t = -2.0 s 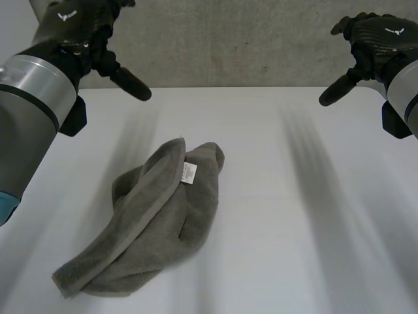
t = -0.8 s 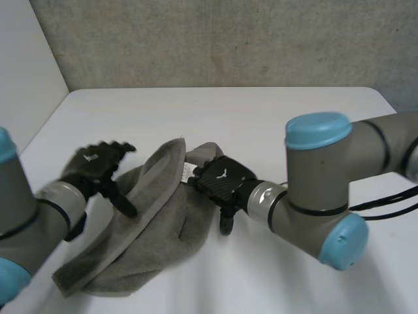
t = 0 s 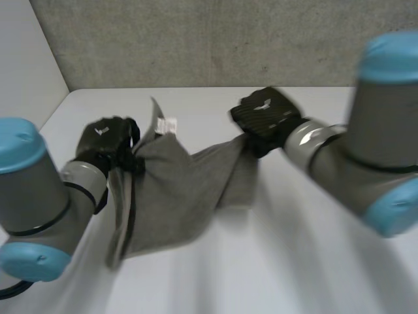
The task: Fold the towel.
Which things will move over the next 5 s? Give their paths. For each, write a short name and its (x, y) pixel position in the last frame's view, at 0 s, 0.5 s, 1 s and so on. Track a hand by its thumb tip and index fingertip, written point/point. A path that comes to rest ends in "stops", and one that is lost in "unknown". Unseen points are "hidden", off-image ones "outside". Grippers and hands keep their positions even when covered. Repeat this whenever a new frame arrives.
grey towel: (176, 190) (232, 196) (230, 195) (228, 193) (225, 192) (224, 187) (251, 105) (268, 143) (281, 134) (307, 144) (310, 143)
left hand: (142, 169)/(137, 140) (161, 175)/(155, 152) (160, 205)/(164, 171) (158, 235)/(174, 191) (157, 264)/(183, 211) (157, 217)/(174, 190) (108, 12)/(113, 1) (142, 122)/(138, 79) (210, 158)/(215, 109) (232, 166)/(239, 121) (248, 179)/(256, 141)
right hand: (251, 148)/(234, 122) (256, 150)/(236, 131) (273, 189)/(248, 160) (289, 227)/(260, 189) (306, 265)/(272, 218) (312, 213)/(291, 181) (340, 9)/(330, 0) (304, 119)/(288, 94) (325, 108)/(307, 62) (364, 31)/(354, 4) (356, 37)/(348, 6)

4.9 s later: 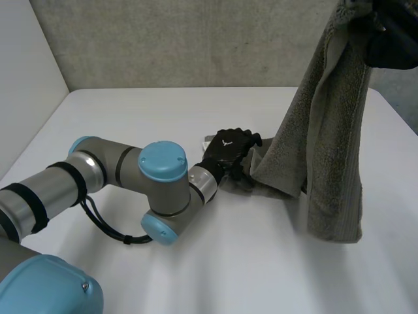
grey towel: (312, 143) (306, 143) (247, 156) (229, 196) (233, 203) (234, 202) (233, 201) (233, 201) (235, 201) (235, 201) (235, 196)
left hand: (251, 187)/(260, 144) (236, 147)/(242, 130) (173, 108)/(176, 84) (158, 179)/(165, 150) (151, 201)/(170, 159) (146, 242)/(162, 183) (137, 248)/(153, 188) (132, 243)/(148, 182) (139, 212)/(149, 167) (147, 212)/(161, 179) (132, 186)/(141, 158)
right hand: (356, 38)/(347, 7) (358, 34)/(351, 5) (325, 88)/(310, 51) (307, 167)/(291, 132) (324, 177)/(315, 144) (337, 176)/(328, 144) (337, 178)/(328, 146) (336, 180)/(326, 147) (334, 183)/(324, 150) (334, 183)/(324, 150) (336, 171)/(325, 139)

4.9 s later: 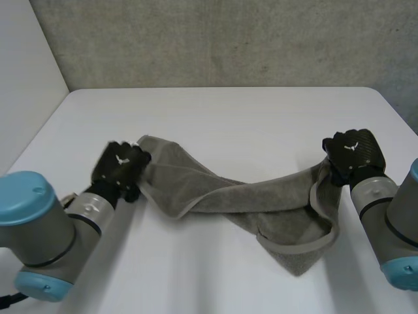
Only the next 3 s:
grey towel: (234, 200) (240, 183) (219, 142) (189, 107) (193, 159) stops
left hand: (137, 194)/(148, 165) (112, 152)/(116, 131) (93, 111)/(93, 91) (79, 92)/(77, 72) (77, 150)/(75, 134) stops
right hand: (335, 181)/(325, 148) (341, 134)/(322, 105) (326, 107)/(304, 81) (302, 117)/(279, 90) (302, 201)/(278, 160) (302, 218)/(289, 173) (297, 219)/(282, 175)

